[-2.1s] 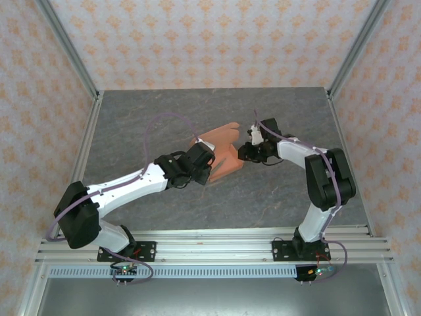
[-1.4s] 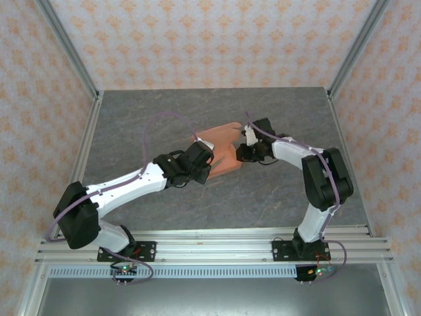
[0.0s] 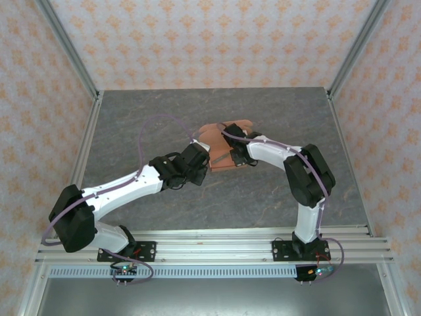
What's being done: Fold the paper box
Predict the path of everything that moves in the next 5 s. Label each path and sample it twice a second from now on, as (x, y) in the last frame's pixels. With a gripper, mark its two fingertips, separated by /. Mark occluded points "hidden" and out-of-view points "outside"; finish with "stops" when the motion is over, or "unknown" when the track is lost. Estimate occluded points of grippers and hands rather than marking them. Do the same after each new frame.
salmon-pink paper box: (226, 146) (226, 145) (226, 145) (226, 145) (226, 145) (226, 145) (226, 145) (226, 143) (225, 139) stops
thin gray strip: (221, 158) (221, 157) (221, 157) (221, 157) (221, 157) (221, 157) (221, 157) (221, 156) (220, 151) stops
robot's left gripper: (195, 166)/(202, 169) (195, 166)/(201, 169) (194, 165)/(201, 168) (184, 155)/(193, 156) (181, 140)/(195, 143) (185, 139)/(196, 144) (186, 137)/(196, 142) (186, 135)/(196, 140) (187, 135)/(197, 140) (188, 125)/(199, 130) (200, 121)/(209, 126)
robot's right gripper: (246, 158)/(247, 157) (243, 158)/(248, 157) (240, 157)/(250, 155) (243, 142)/(257, 142) (248, 133)/(260, 131) (249, 135)/(258, 127) (244, 131)/(250, 124) (243, 134)/(245, 130) stops

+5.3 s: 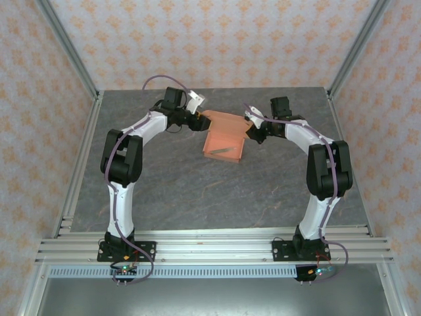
salmon-pink paper box: (225, 136) (226, 136) (225, 132) (225, 131) (225, 131) (222, 132) (221, 134) (221, 138) (219, 142) (217, 147) (216, 153)
thin gray strip: (221, 151) (225, 153) (225, 151) (223, 144) (222, 142) (224, 147) (224, 150) (223, 152) (220, 156) (218, 160) (217, 165)
robot's left gripper: (205, 118)/(211, 123) (207, 122)/(209, 124) (206, 124)/(208, 124) (204, 123)/(206, 123) (206, 125)/(206, 125) (202, 124)/(202, 124) (201, 127)/(201, 127) (200, 130)/(200, 130) (197, 135)/(198, 135) (195, 141)/(195, 141) (194, 144)/(194, 144)
robot's right gripper: (246, 132)/(247, 131) (247, 131)/(247, 131) (245, 127)/(245, 127) (242, 123)/(243, 123) (242, 121)/(243, 121) (239, 122)/(240, 122) (238, 125)/(238, 125) (237, 127)/(237, 127) (235, 131)/(235, 131) (233, 136)/(233, 136) (233, 142)/(233, 142)

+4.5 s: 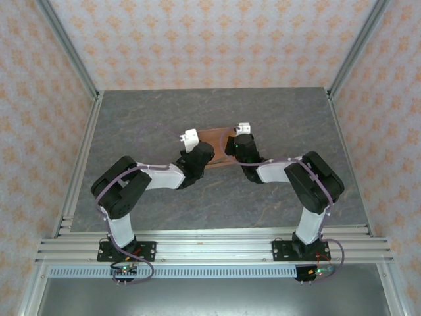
salmon-pink paper box: (217, 147) (216, 153) (215, 155) (216, 156) (213, 158) (213, 158) (213, 158) (212, 159) (210, 159) (208, 157) (206, 153)
thin gray strip: (218, 161) (217, 165) (217, 166) (217, 167) (213, 167) (213, 157) (213, 156) (212, 156) (210, 156) (207, 154) (202, 152)
robot's left gripper: (195, 142)/(195, 142) (194, 145)/(194, 145) (195, 146)/(195, 146) (195, 147)/(195, 147) (193, 149)/(193, 149) (193, 149)/(194, 149) (192, 150)/(193, 150) (191, 150)/(191, 150) (189, 150)/(189, 150) (187, 150)/(187, 150) (181, 150)/(181, 150)
robot's right gripper: (233, 136)/(233, 136) (233, 142)/(233, 142) (234, 144)/(234, 144) (234, 146)/(234, 146) (232, 148)/(232, 148) (232, 148)/(232, 148) (232, 148)/(234, 148) (230, 149)/(237, 149) (228, 150)/(240, 150) (225, 151)/(241, 151) (223, 150)/(240, 150)

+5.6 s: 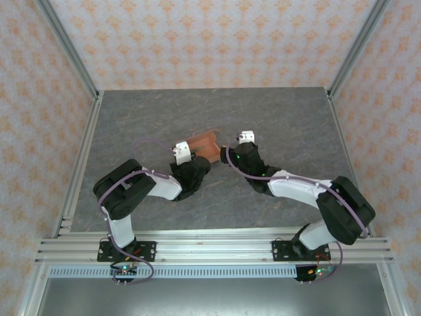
salmon-pink paper box: (203, 148) (203, 149) (203, 150) (203, 152) (201, 154) (200, 155) stops
robot's left gripper: (179, 150)/(179, 150) (180, 150)/(180, 150) (180, 150)/(181, 150) (181, 151)/(183, 151) (176, 156)/(183, 154) (172, 162)/(183, 160) (171, 165)/(185, 164) (172, 169)/(189, 170) (172, 165)/(189, 168) (165, 155)/(180, 153) (170, 157)/(183, 155)
robot's right gripper: (226, 147)/(244, 146) (214, 112)/(232, 111) (206, 127)/(223, 125) (209, 133)/(225, 131) (210, 140)/(226, 138) (210, 142)/(226, 140) (209, 143)/(225, 141) (208, 144)/(224, 142) (207, 145)/(223, 142) (207, 145)/(223, 142) (206, 147)/(221, 145)

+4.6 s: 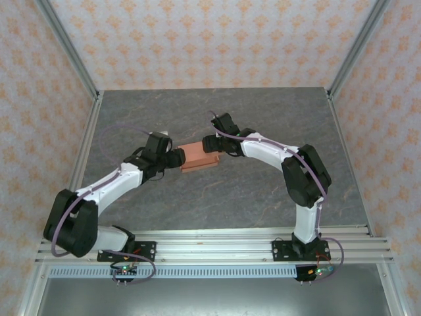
robot's left gripper: (167, 157)/(181, 155) (170, 157)/(183, 155) (171, 161)/(182, 159) (173, 161)/(183, 159) (175, 162)/(184, 160) (181, 161)/(187, 160) (182, 162)/(187, 160) (177, 164)/(188, 162) (171, 151)/(187, 149) (183, 137)/(198, 139) (190, 142)/(203, 145)
robot's right gripper: (207, 145)/(223, 142) (206, 147)/(221, 145) (206, 150)/(219, 149) (207, 150)/(219, 149) (209, 151)/(217, 150) (210, 150)/(216, 150) (211, 149)/(217, 148) (211, 147)/(222, 145) (215, 146)/(229, 143) (226, 173)/(241, 170) (219, 174)/(233, 172)

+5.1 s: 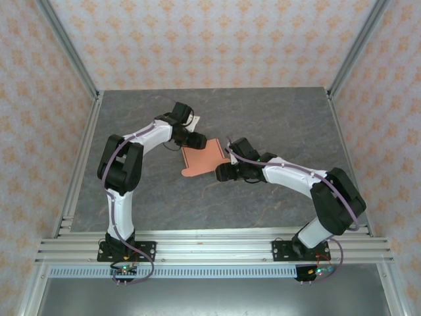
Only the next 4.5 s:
salmon-pink paper box: (205, 158) (208, 161) (211, 164) (211, 164) (210, 163) (210, 162) (212, 160) (214, 157) (218, 156) (221, 156)
robot's left gripper: (191, 143)/(203, 145) (193, 157)/(205, 157) (190, 162)/(202, 161) (192, 160)/(202, 160) (194, 159)/(202, 159) (195, 158)/(201, 158) (196, 157)/(202, 156) (201, 158)/(207, 156) (203, 156)/(209, 154) (209, 163)/(216, 162)
robot's right gripper: (219, 174)/(233, 172) (227, 175)/(241, 175) (225, 171)/(237, 173) (225, 166)/(229, 168) (225, 164)/(226, 165) (225, 164)/(225, 164) (226, 161)/(226, 161) (227, 156)/(227, 156) (226, 154)/(226, 154) (223, 153)/(223, 153)

